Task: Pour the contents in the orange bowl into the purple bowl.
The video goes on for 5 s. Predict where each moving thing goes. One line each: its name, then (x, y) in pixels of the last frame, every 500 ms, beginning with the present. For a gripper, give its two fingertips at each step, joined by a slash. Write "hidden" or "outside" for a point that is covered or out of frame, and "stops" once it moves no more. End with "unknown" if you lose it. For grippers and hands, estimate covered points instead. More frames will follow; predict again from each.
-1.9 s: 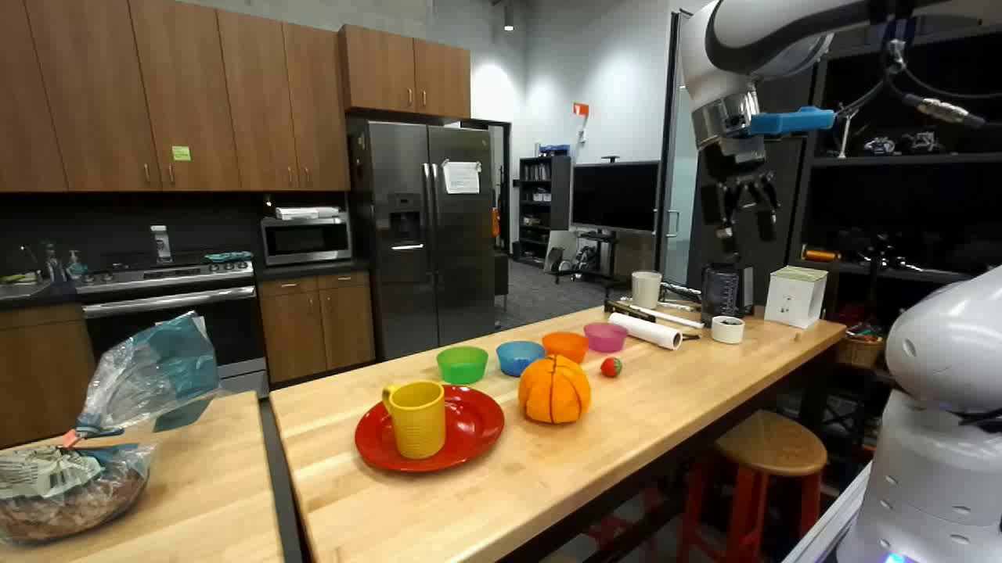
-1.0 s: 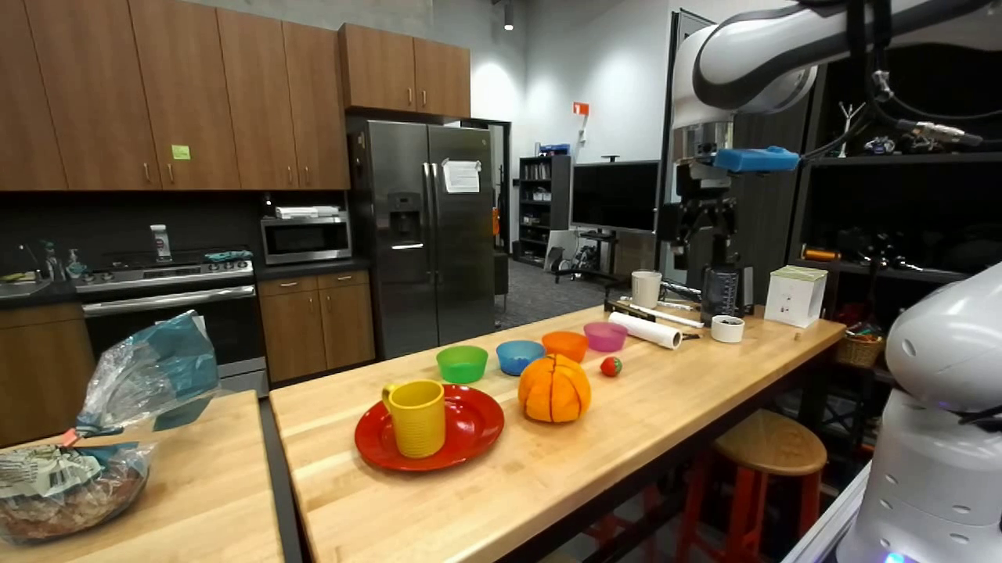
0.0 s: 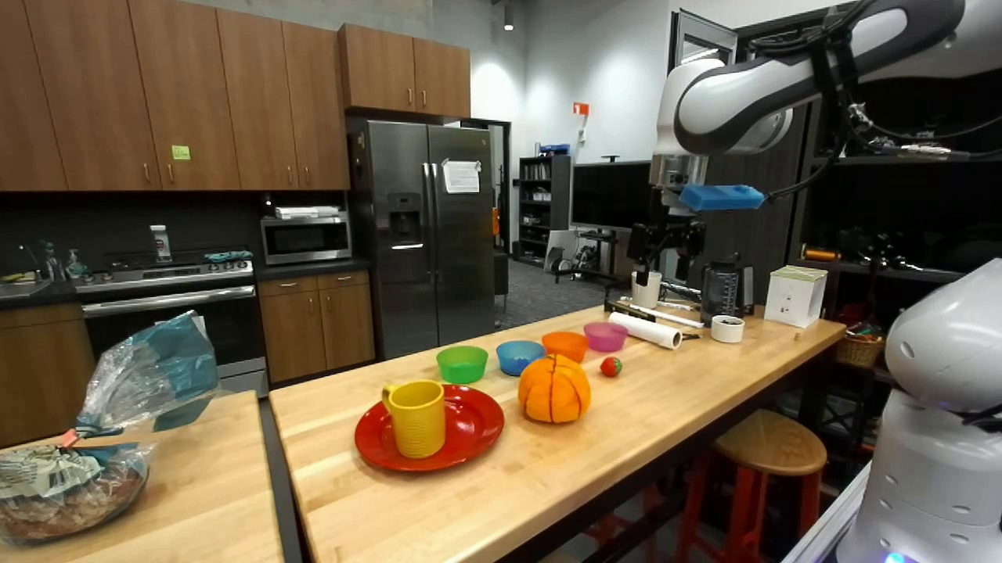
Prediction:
gripper: (677, 283)/(641, 288) (677, 283)/(641, 289) (660, 301)/(623, 306) (645, 323)/(607, 328) (637, 330)/(596, 332) (617, 342)/(578, 339) (600, 345)/(565, 340) (598, 346)/(563, 341) (598, 346)/(563, 340) (600, 347)/(567, 341) (588, 355)/(569, 351)

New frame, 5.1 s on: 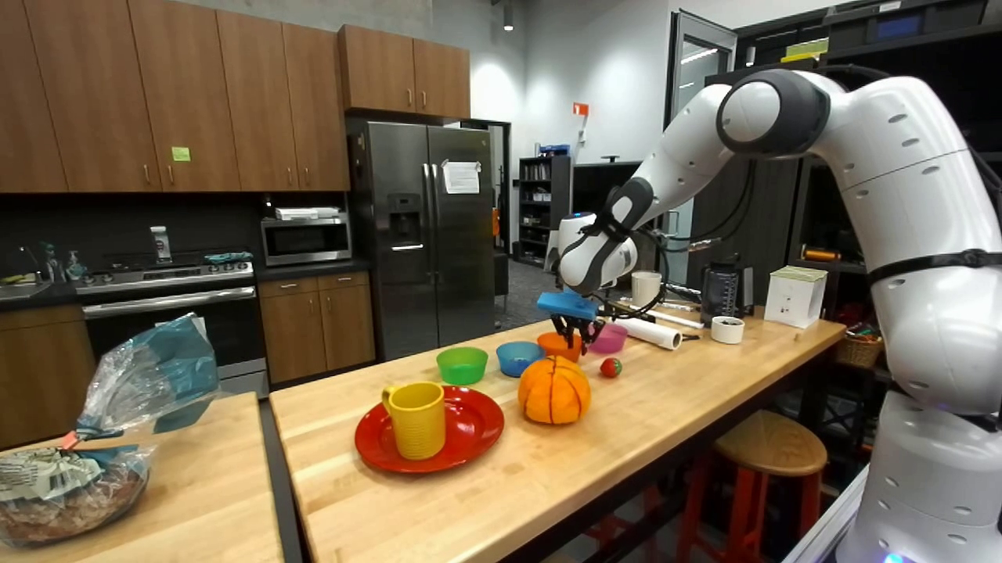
orange bowl: (559, 347) (563, 333) (567, 319) (574, 305) (595, 296) (611, 295) (620, 294) stops
gripper: (584, 354)/(571, 351) (576, 339)/(575, 339) (578, 322)/(577, 322) (594, 306)/(593, 306) (619, 292)/(618, 292) (633, 289)/(631, 290) (640, 285)/(639, 285) (646, 284)/(645, 285) (649, 281)/(648, 282) (645, 279)/(644, 279) (637, 279)/(636, 279)

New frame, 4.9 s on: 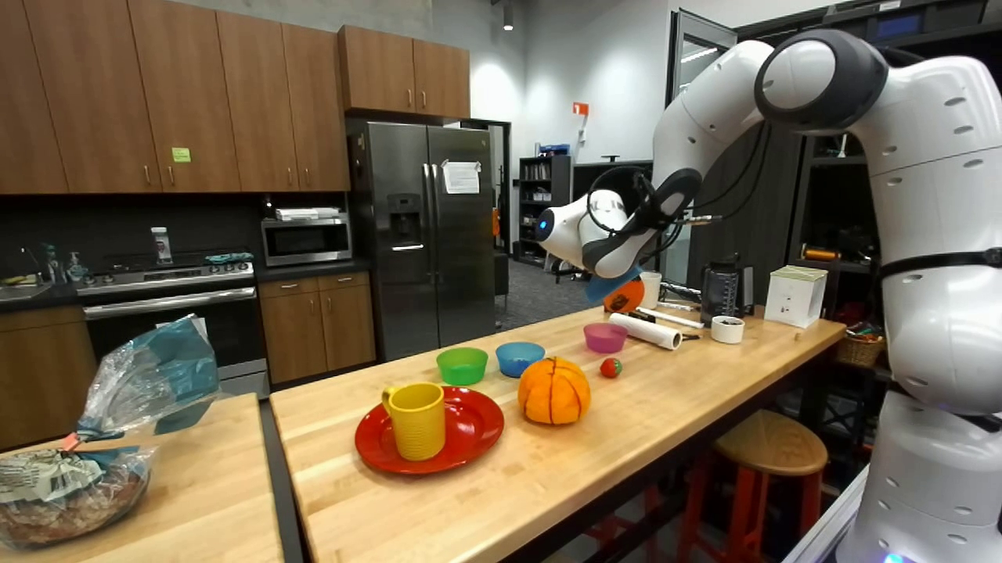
orange bowl: (623, 294) (620, 295) (618, 293) (618, 291) (619, 287) (620, 282) (619, 276) (616, 274) (603, 288) (578, 298) (548, 310)
gripper: (638, 278)/(637, 279) (634, 280)/(633, 281) (627, 275)/(626, 276) (625, 271)/(624, 272) (627, 267)/(627, 268) (627, 264)/(626, 265) (624, 262)/(623, 263) (622, 260)/(622, 261) (616, 272)/(616, 273) (596, 282)/(595, 282) (566, 299)/(565, 300)

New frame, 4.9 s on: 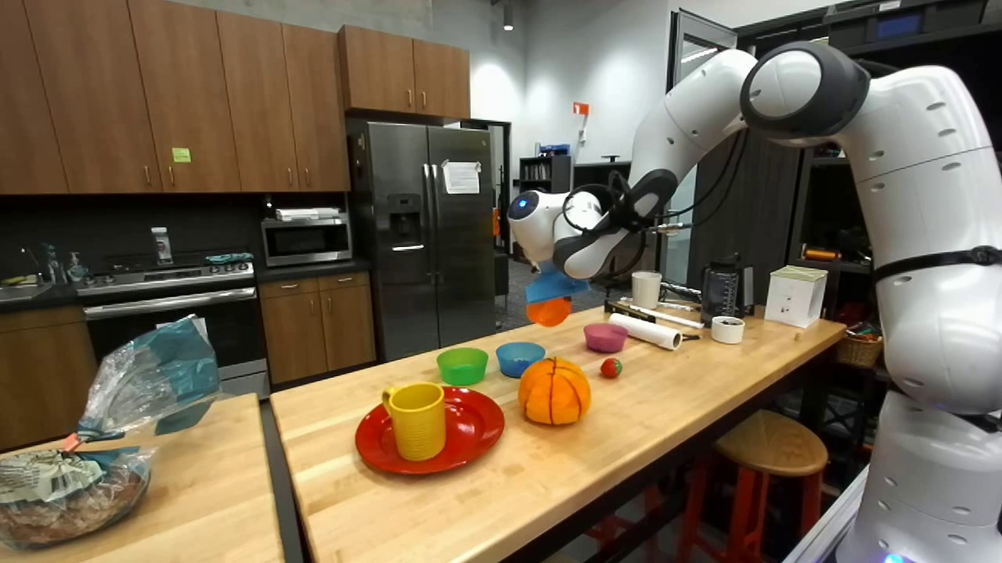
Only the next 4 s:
orange bowl: (548, 310) (545, 314) (546, 327) (547, 330) stops
gripper: (569, 297)/(568, 298) (567, 308)/(566, 308) (568, 325)/(567, 325) (569, 332)/(567, 332) (574, 332)/(561, 328) (575, 322)/(547, 314) (573, 312)/(540, 309) (576, 305)/(543, 306) (586, 294)/(555, 298)

